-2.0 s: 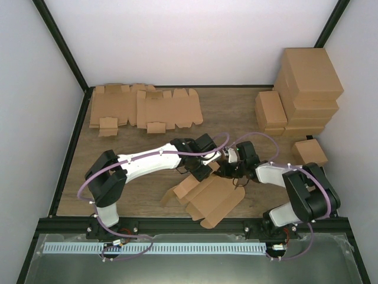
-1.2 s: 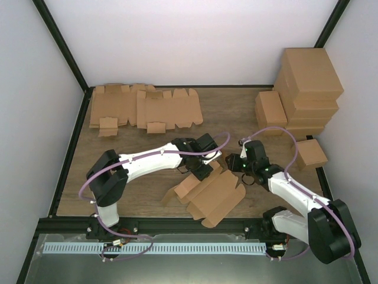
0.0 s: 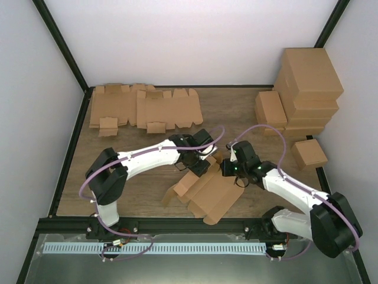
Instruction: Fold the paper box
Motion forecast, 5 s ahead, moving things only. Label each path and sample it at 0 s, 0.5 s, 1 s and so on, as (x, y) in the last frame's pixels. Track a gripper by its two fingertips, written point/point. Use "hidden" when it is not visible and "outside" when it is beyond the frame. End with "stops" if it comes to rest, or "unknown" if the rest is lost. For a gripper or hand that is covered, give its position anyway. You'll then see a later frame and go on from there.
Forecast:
brown cardboard box: (207, 189) (208, 189) (208, 191) (208, 191) (207, 192) (205, 195) (201, 193) (197, 192) (193, 189) stops
robot's left gripper: (197, 165)/(205, 172) (198, 166)/(206, 172) (199, 167)/(206, 174) (198, 167)/(206, 174) (198, 167)/(206, 174) (197, 169)/(204, 175) (194, 166)/(201, 172) (191, 166)/(198, 172) (189, 163)/(195, 168) stops
robot's right gripper: (221, 166)/(221, 166) (215, 174)/(215, 174) (212, 174)/(218, 174) (219, 163)/(229, 164) (220, 160)/(227, 161) (218, 163)/(225, 163) (216, 163)/(223, 162) (212, 168)/(218, 164) (203, 170)/(210, 165) (203, 170)/(209, 165) (206, 164)/(216, 159)

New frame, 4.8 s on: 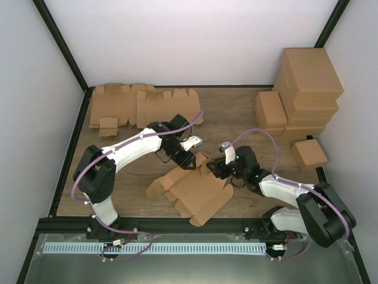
brown cardboard box: (194, 189) (194, 190) (190, 190) (196, 192) (198, 193) (192, 191) (192, 191) (192, 189) (190, 181) (196, 155) (197, 150)
robot's left gripper: (188, 163)/(194, 168) (189, 163)/(195, 168) (189, 162)/(196, 166) (191, 163)/(197, 167) (190, 164)/(197, 168) (192, 162)/(199, 165) (192, 162)/(199, 165) (192, 162)/(199, 165) (178, 135)/(192, 142) (142, 120)/(160, 127) (161, 151)/(177, 152)
robot's right gripper: (207, 164)/(215, 160) (204, 169)/(211, 163) (200, 172)/(206, 166) (199, 171)/(204, 166) (198, 167)/(202, 164) (202, 164)/(203, 163) (202, 165)/(208, 162) (206, 165)/(208, 165) (209, 161)/(210, 161) (216, 149)/(217, 149) (216, 145)/(217, 145)

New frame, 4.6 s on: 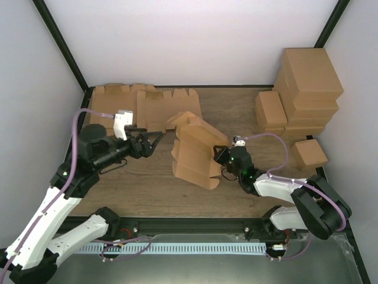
brown cardboard box: (197, 150) (197, 150) (198, 150) (198, 149) (190, 147) (185, 157) stops
robot's left gripper: (147, 130)/(163, 134) (166, 153)/(182, 154) (174, 147)/(181, 147) (176, 143)/(177, 143) (173, 136)/(174, 136) (172, 144)/(174, 144) (167, 147)/(181, 150) (159, 132)/(172, 133) (165, 137)/(177, 135) (174, 140)/(182, 139) (176, 143)/(183, 142)
robot's right gripper: (215, 147)/(216, 147) (217, 145)/(218, 146) (217, 145)/(218, 146) (217, 146)/(217, 146) (200, 150)/(212, 157) (207, 156)/(219, 159) (201, 150)/(214, 152) (203, 145)/(216, 147) stops

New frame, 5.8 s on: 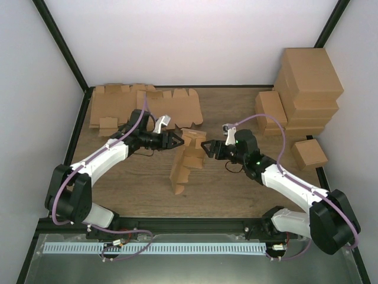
brown cardboard box: (187, 159) (188, 159) (188, 159) (188, 159) (188, 160) (188, 161) (185, 161) (182, 161) (181, 162) (180, 163) (178, 163)
robot's left gripper: (177, 143)/(184, 142) (177, 143)/(184, 142) (177, 143)/(184, 142) (176, 143)/(183, 142) (176, 143)/(183, 142) (167, 138)/(178, 139) (170, 148)/(185, 154) (169, 150)/(184, 157) (168, 144)/(173, 147) (171, 145)/(175, 147) (170, 147)/(175, 148)
robot's right gripper: (202, 144)/(214, 144) (207, 132)/(221, 130) (198, 118)/(210, 115) (194, 133)/(202, 128) (191, 145)/(199, 137) (192, 147)/(200, 137) (190, 149)/(198, 139) (191, 147)/(199, 138) (191, 147)/(199, 138) (190, 153)/(198, 141) (190, 152)/(196, 142)

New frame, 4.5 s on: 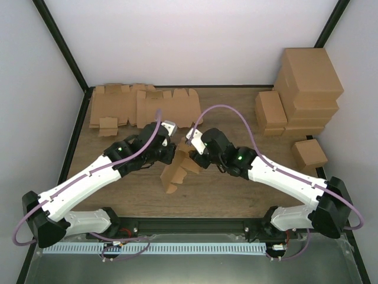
brown cardboard box: (180, 163) (178, 163) (180, 162) (180, 161) (182, 163) (186, 166) (190, 169) (196, 176) (200, 179) (204, 181) (205, 179)
robot's left gripper: (171, 145)/(175, 147) (170, 146)/(175, 148) (155, 143)/(172, 148) (150, 165)/(167, 169) (161, 166)/(172, 168) (171, 159)/(172, 159) (178, 158)/(178, 159) (177, 164)/(178, 164) (178, 160)/(192, 167) (192, 159)/(207, 168) (194, 160)/(202, 166)
robot's right gripper: (190, 153)/(198, 141) (190, 152)/(196, 143) (189, 153)/(195, 144) (190, 151)/(196, 143) (194, 145)/(198, 140) (197, 142)/(201, 138) (196, 159)/(200, 155) (202, 151)/(211, 145) (222, 152)/(231, 151) (215, 156)/(222, 155) (213, 151)/(219, 150)

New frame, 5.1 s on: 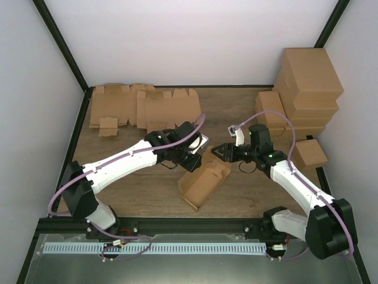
brown cardboard box: (204, 179) (200, 176) (193, 171) (190, 171) (190, 171) (190, 172) (189, 172) (186, 172) stops
robot's left gripper: (195, 162)/(200, 165) (193, 161)/(193, 161) (186, 159)/(186, 159) (184, 159)/(184, 160) (185, 159)/(185, 160) (186, 160)/(187, 160) (187, 160)/(187, 160) (186, 158)/(187, 158) stops
robot's right gripper: (213, 151)/(219, 150) (225, 142)/(233, 142) (225, 150)/(233, 152) (215, 155)/(219, 156) (212, 160)/(215, 161) (205, 166)/(211, 163) (202, 168)/(209, 165) (202, 169)/(204, 167) (202, 166)/(203, 165) (202, 171)/(207, 168) (203, 168)/(204, 167)

